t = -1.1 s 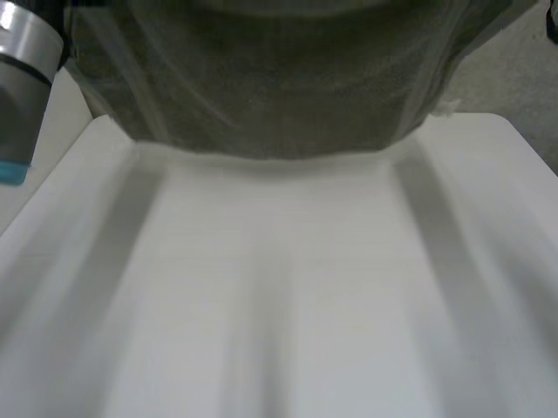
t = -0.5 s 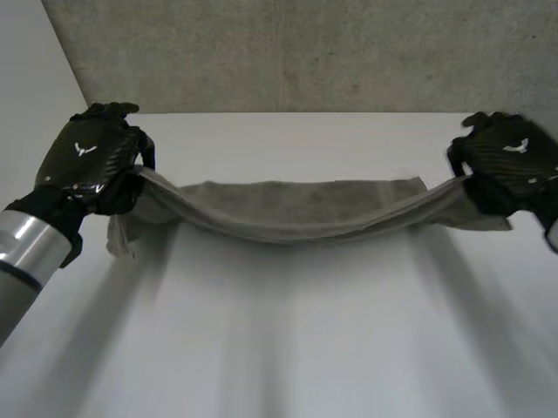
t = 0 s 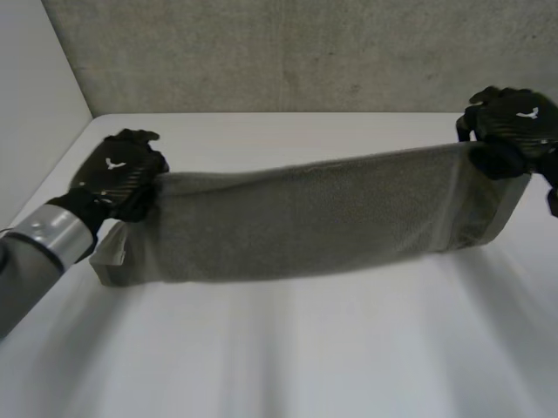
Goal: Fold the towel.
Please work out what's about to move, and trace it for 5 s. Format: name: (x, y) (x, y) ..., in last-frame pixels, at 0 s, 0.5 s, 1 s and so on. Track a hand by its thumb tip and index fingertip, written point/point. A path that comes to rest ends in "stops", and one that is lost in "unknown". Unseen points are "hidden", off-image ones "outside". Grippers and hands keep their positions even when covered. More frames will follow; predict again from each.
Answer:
gray towel: (314, 222) (310, 237) (306, 241) (301, 240) (296, 239) (293, 238) (314, 241) (368, 250) (312, 253) stops
left robot hand: (152, 191)/(165, 172) (179, 218)/(195, 196) (178, 239)/(203, 189) (167, 243)/(193, 180) (156, 242)/(179, 172) (146, 243)/(167, 167) (146, 246)/(165, 171) (147, 248)/(166, 170) (153, 240)/(173, 163) (225, 229)/(252, 154) (221, 246)/(246, 170)
right robot hand: (475, 155)/(463, 139) (446, 187)/(435, 172) (435, 210)/(419, 168) (445, 235)/(424, 185) (459, 261)/(434, 209) (474, 278)/(448, 231) (487, 261)/(471, 240) outside (258, 268)/(235, 244) (412, 283)/(377, 219) (399, 246)/(381, 218)

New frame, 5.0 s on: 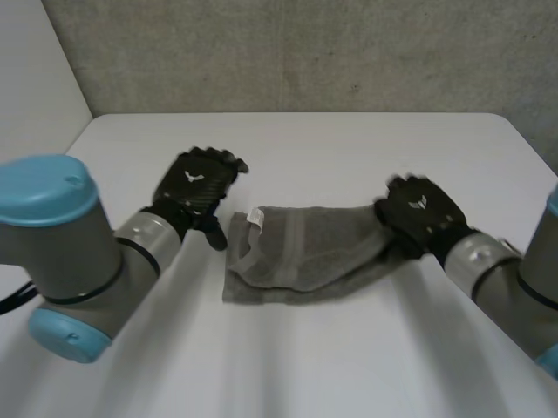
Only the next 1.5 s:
gray towel: (314, 253) (275, 251) stops
left robot hand: (221, 246)/(246, 170) (190, 220)/(207, 138) (226, 225)/(240, 149) (237, 271)/(244, 206)
right robot hand: (399, 246)/(381, 218) (265, 293)/(217, 244) (318, 254)/(290, 173) (313, 276)/(301, 212)

